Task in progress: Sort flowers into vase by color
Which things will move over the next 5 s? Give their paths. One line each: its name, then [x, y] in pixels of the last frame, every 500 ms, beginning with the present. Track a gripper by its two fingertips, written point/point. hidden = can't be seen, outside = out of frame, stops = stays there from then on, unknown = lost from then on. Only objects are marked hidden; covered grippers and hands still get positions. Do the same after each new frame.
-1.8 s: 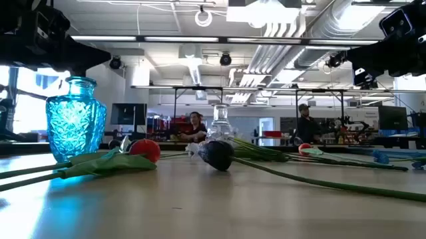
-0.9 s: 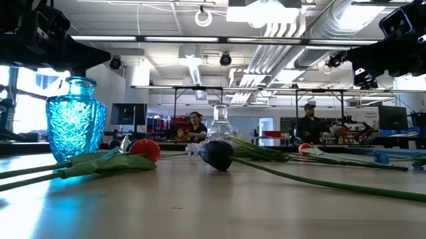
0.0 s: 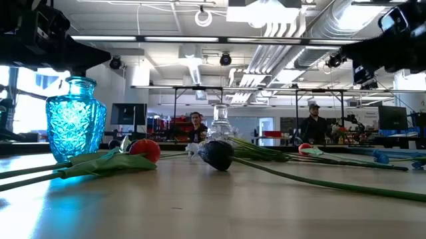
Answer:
white flower bunch: [266, 151] [266, 151] [266, 151] [266, 151] [261, 132] [247, 82] [233, 32] [225, 27] [218, 34] [215, 46] [214, 61]
clear glass vase: [220, 131] [220, 131] [220, 131] [220, 131] [220, 131] [220, 131] [220, 131] [220, 131] [221, 131] [226, 131] [229, 131]
robot's right gripper: [340, 48]/[340, 48] [333, 7]/[333, 7] [300, 43]/[300, 44] [272, 129]/[280, 136] [266, 165]/[271, 165] [266, 133]/[267, 133] [227, 30]/[227, 30] [217, 16]/[217, 17] [220, 36]/[220, 37] [217, 50]/[217, 50] [215, 60]/[218, 63]

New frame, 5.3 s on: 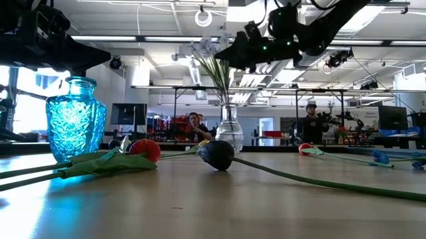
robot's left gripper: [113, 60]/[113, 60] [113, 60]/[113, 60] [114, 60]/[114, 60] [114, 42]/[114, 42] [104, 15]/[104, 15] [120, 47]/[120, 47] [130, 87]/[130, 87] [137, 95]/[139, 94] [120, 121]/[132, 118] [96, 126]/[109, 125] [110, 138]/[122, 137]
robot's right gripper: [215, 55]/[220, 61] [253, 42]/[259, 50] [293, 48]/[301, 63] [286, 46]/[298, 64] [280, 46]/[293, 62] [280, 49]/[292, 63] [281, 49]/[292, 63] [285, 53]/[295, 66] [289, 56]/[298, 67] stops

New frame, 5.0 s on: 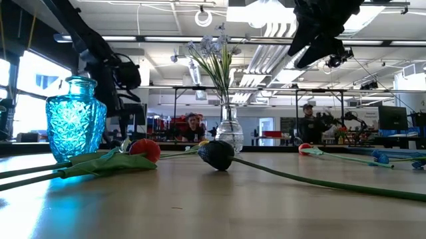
dark blue tulip: [111, 146] [111, 146] [116, 131] [112, 57] [93, 15] [93, 28] [101, 41] [103, 56] [101, 62] stops
robot's left gripper: [110, 138]/[122, 137] [113, 141]/[116, 140] [120, 121]/[120, 121] [126, 35]/[126, 35] outside outside outside [124, 22]/[124, 16] outside [123, 1]/outside [123, 1]/outside
robot's right gripper: [289, 56]/[298, 67] [289, 56]/[298, 67] [289, 56]/[298, 67] [283, 53]/[291, 63] [273, 49]/[280, 59] [269, 44]/[276, 55] [267, 41]/[274, 52] [268, 41]/[275, 53] [303, 67]/[314, 79] [312, 108]/[328, 113] [310, 151]/[325, 152]

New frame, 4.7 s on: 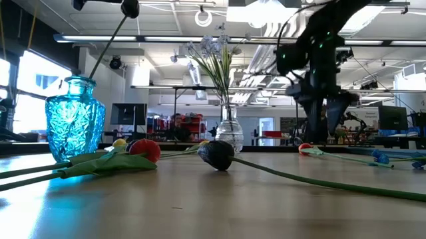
orange tulip: [336, 156] [336, 156] [319, 125] [271, 76] [236, 52] [238, 69] [242, 79] stops
robot's right gripper: [314, 132]/[331, 133] [312, 160]/[324, 160] [310, 131]/[311, 131] [247, 12]/[248, 12] [231, 39]/[231, 39] [233, 57]/[235, 59] [253, 49]/[260, 57] [291, 35]/[301, 46] [341, 26]/[361, 36] outside outside

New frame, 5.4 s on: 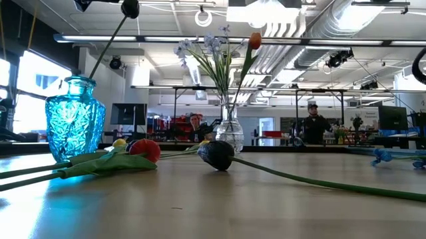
blue flower bunch: [406, 159] [389, 151] hidden hidden hidden hidden hidden hidden [94, 23] [96, 28] [90, 33]
robot's left gripper: [120, 2]/outside outside outside outside outside outside outside [108, 26]/[108, 26] [112, 19]/[112, 19] [113, 37]/[113, 37] [110, 28]/[108, 19]

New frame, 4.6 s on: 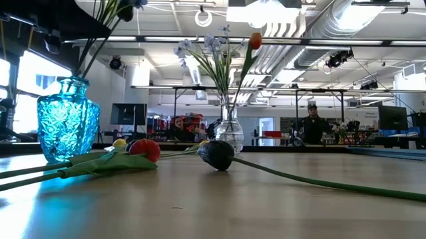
blue flower bunch: [97, 29] [88, 34] [74, 41] [68, 45] [74, 46] [83, 49] [91, 51] [94, 52] [96, 56] stops
robot's left gripper: [114, 36]/[114, 36] [107, 28]/[104, 18] [79, 34]/[69, 22] [76, 18]/[63, 2] [90, 14]/[82, 1] [85, 34]/[78, 15] [43, 44]/[28, 23] outside outside outside outside
robot's right gripper: outside outside outside outside outside outside outside outside/[266, 20] [289, 22]/[291, 57] [206, 57]/[235, 97] [95, 113]/[143, 135]

